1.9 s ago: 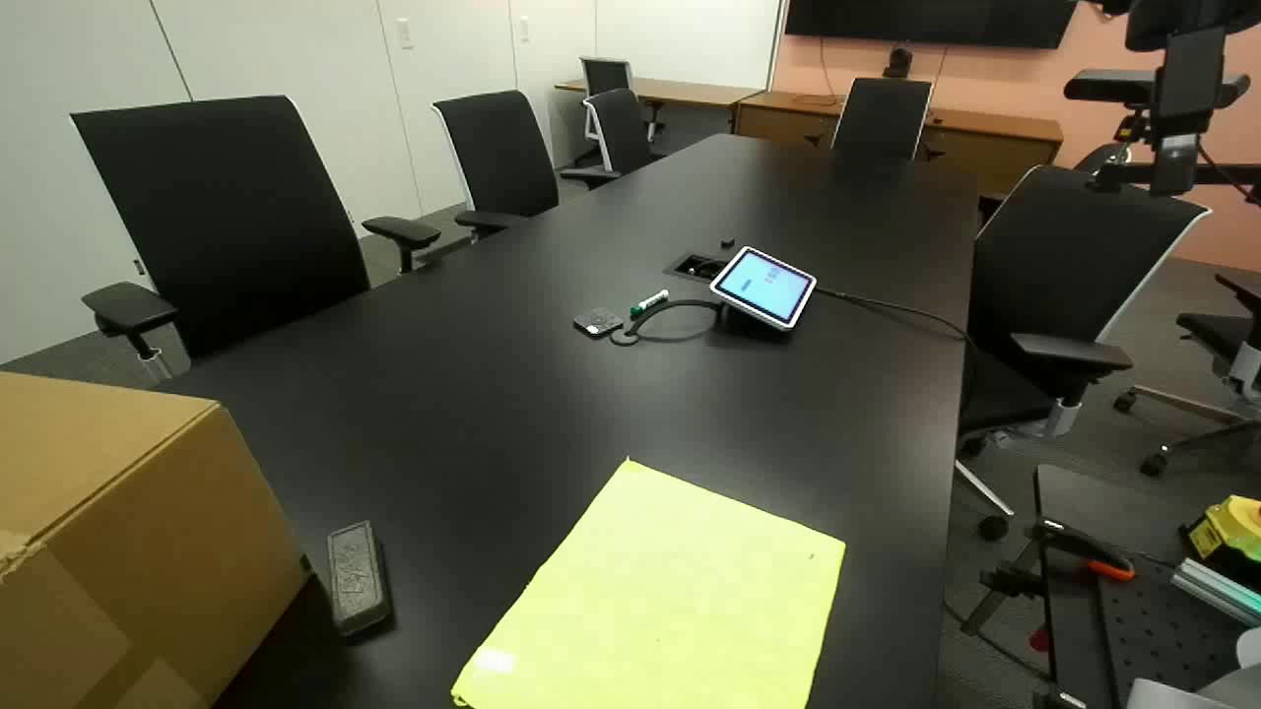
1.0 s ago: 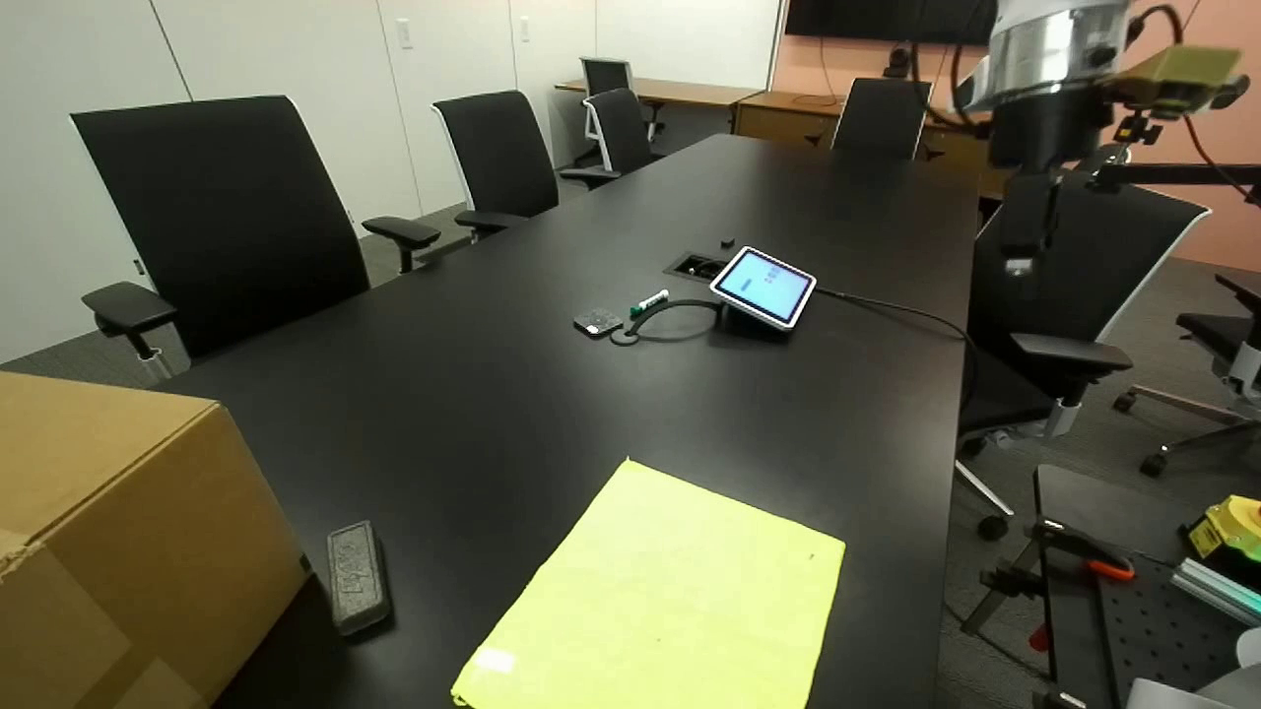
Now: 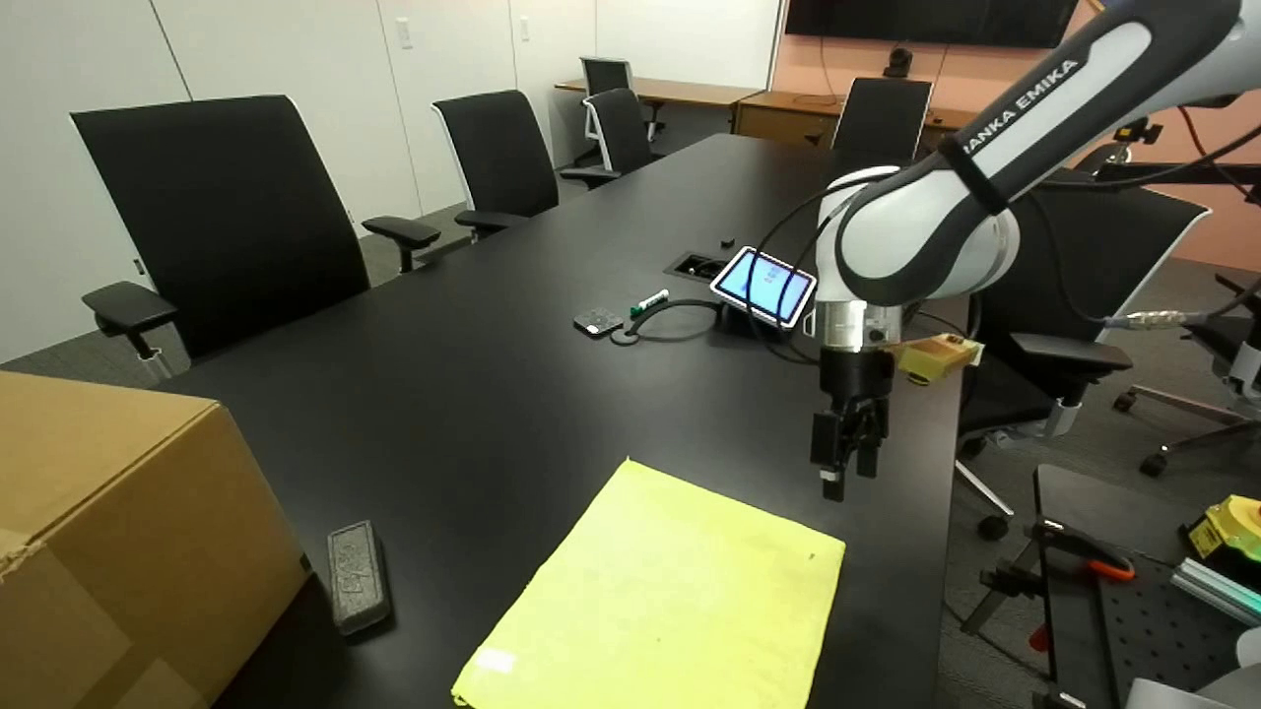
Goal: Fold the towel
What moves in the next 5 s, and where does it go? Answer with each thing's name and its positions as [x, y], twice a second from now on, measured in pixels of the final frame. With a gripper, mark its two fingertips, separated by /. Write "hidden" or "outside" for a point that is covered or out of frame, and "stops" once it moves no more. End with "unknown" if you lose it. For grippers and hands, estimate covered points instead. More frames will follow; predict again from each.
gripper: [866, 475]/[836, 498] [841, 485]/[810, 511] [822, 489]/[792, 517] [821, 507]/[792, 537] [827, 527]/[796, 558] [817, 532]/[787, 564] [807, 531]/[779, 563] [812, 532]/[787, 563] stops

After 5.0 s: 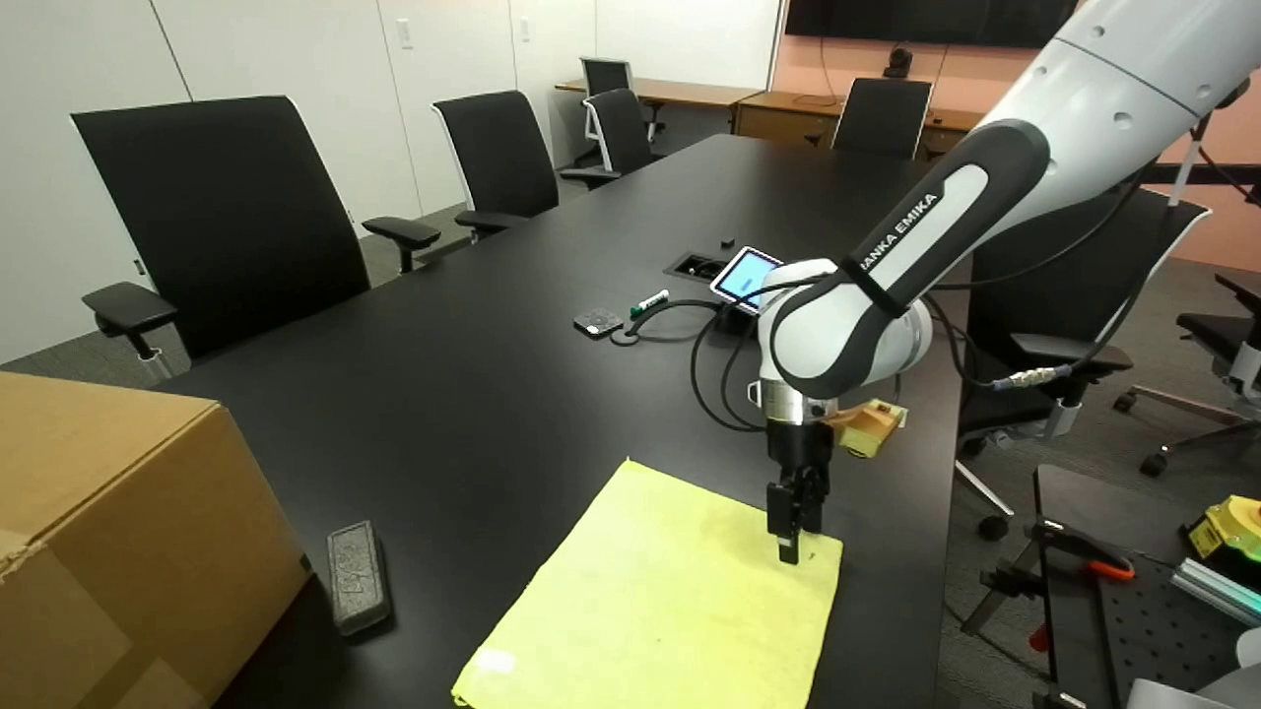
yellow towel: [668, 628] [666, 628] [666, 628] [668, 628] [675, 623] [668, 611] [653, 610] [636, 616] [622, 610] stops
gripper: [812, 532]/[792, 560] [799, 531]/[783, 556] [803, 539]/[790, 559] [809, 547]/[805, 553] [825, 535]/[824, 538] [796, 500]/[794, 502] [738, 471]/[737, 472] [685, 491]/[682, 493] [654, 480]/[649, 482] [647, 441]/[621, 450] [659, 430]/[617, 454]

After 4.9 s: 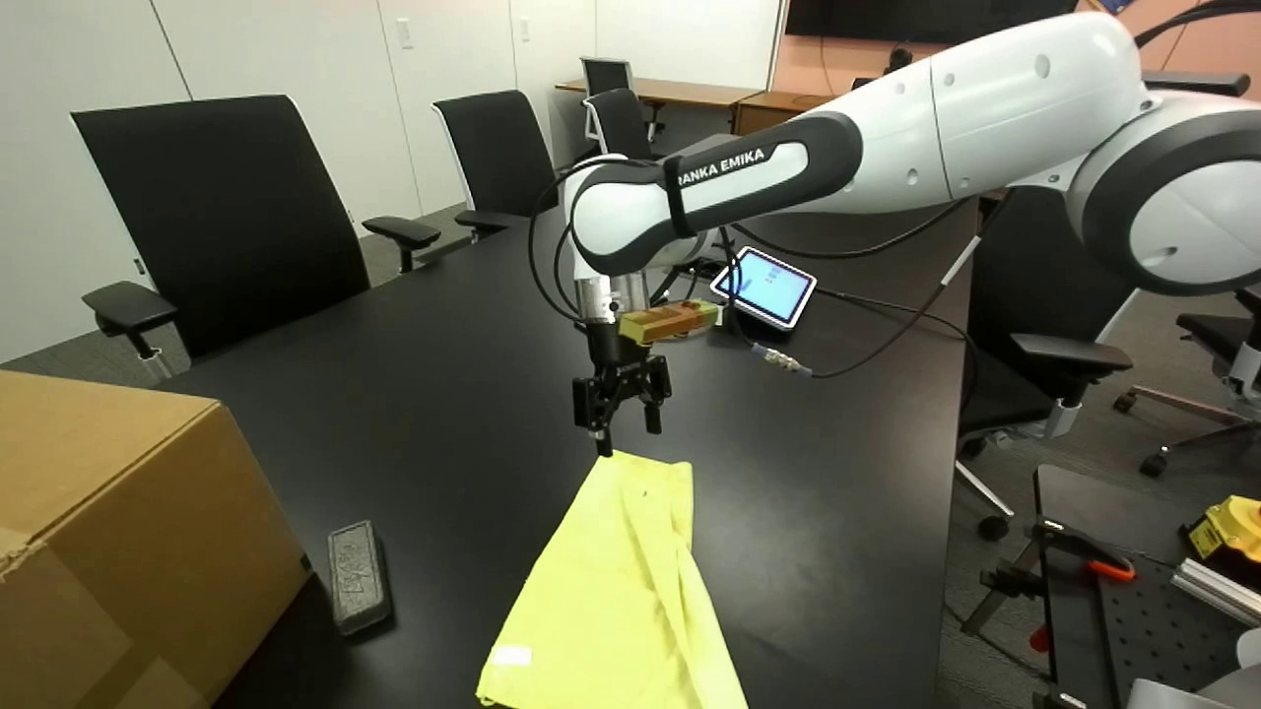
gripper: [656, 431]/[612, 453] [689, 413]/[670, 445] [731, 430]/[747, 470] [728, 548]/[777, 614] [721, 599]/[788, 671] [699, 571]/[758, 640] [679, 579]/[734, 645] [661, 583]/[719, 646] [656, 590]/[715, 651] [650, 590]/[703, 647] [661, 606]/[681, 628]

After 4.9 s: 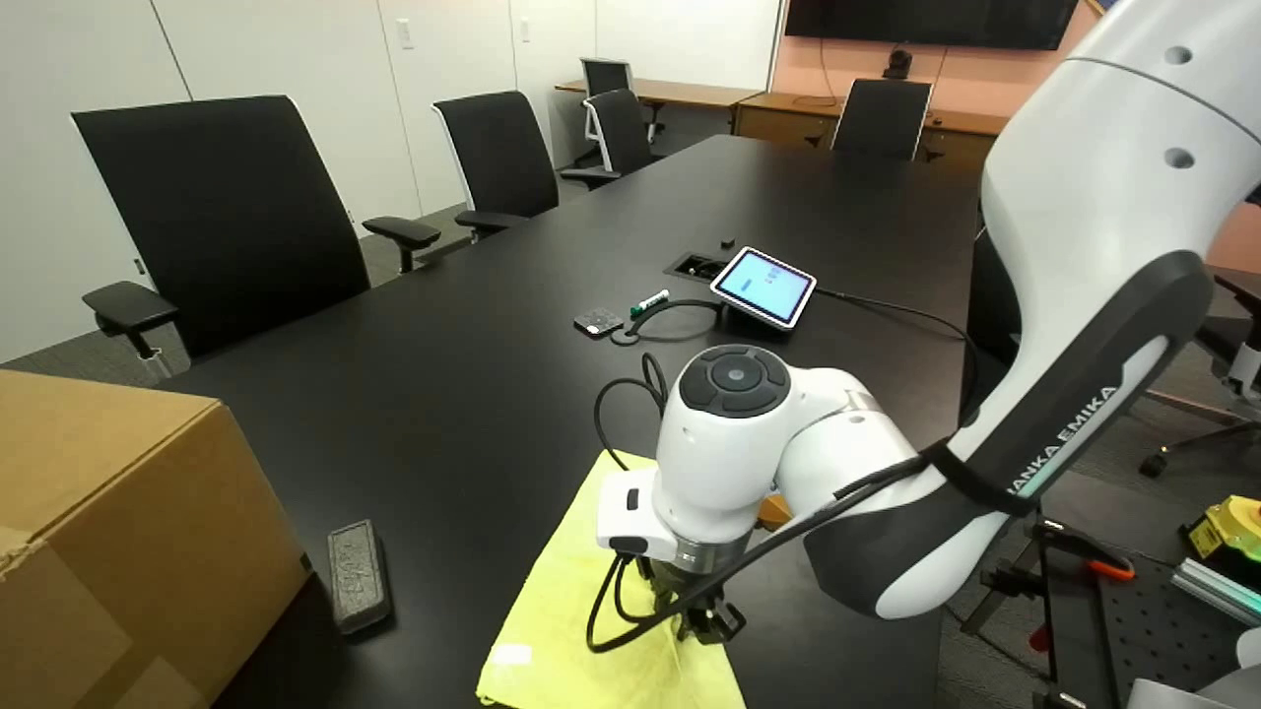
yellow towel: [619, 611] [617, 609] [617, 607] [612, 596] [597, 585] [585, 576] stops
gripper: [660, 604]/[684, 631] [664, 610]/[676, 623] [672, 606]/[679, 613] [670, 589]/[674, 593] [637, 564]/[641, 569] [602, 543]/[605, 548] [563, 535]/[564, 539] [535, 528]/[534, 535] [553, 487]/[546, 528] [655, 387]/[634, 435] [748, 379]/[720, 419]

